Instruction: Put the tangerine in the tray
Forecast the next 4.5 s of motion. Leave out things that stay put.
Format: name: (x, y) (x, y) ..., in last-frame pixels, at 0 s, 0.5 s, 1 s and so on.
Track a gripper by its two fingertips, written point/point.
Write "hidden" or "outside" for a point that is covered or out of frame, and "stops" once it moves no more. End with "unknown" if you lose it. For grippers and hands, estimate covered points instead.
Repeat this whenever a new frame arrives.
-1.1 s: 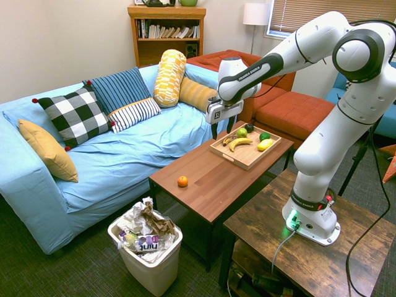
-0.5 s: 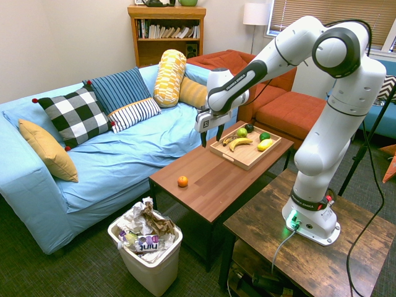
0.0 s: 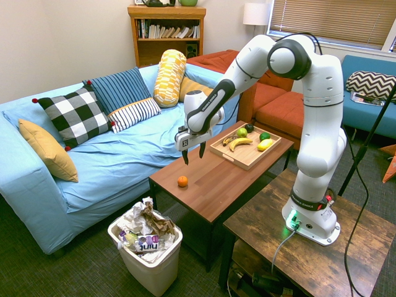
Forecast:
orange tangerine: (183, 181) (183, 181) (183, 181) (183, 181) (183, 180) (194, 151) (221, 134) (240, 138) (242, 147) (242, 152)
robot gripper: (187, 165)/(200, 158) (180, 178)/(193, 171) (179, 185)/(192, 178) (178, 186)/(190, 179) (179, 184)/(187, 178) (190, 154)/(198, 149) (217, 137)/(225, 133) (236, 141)/(244, 138) (239, 150)/(247, 147) (239, 155)/(246, 152)

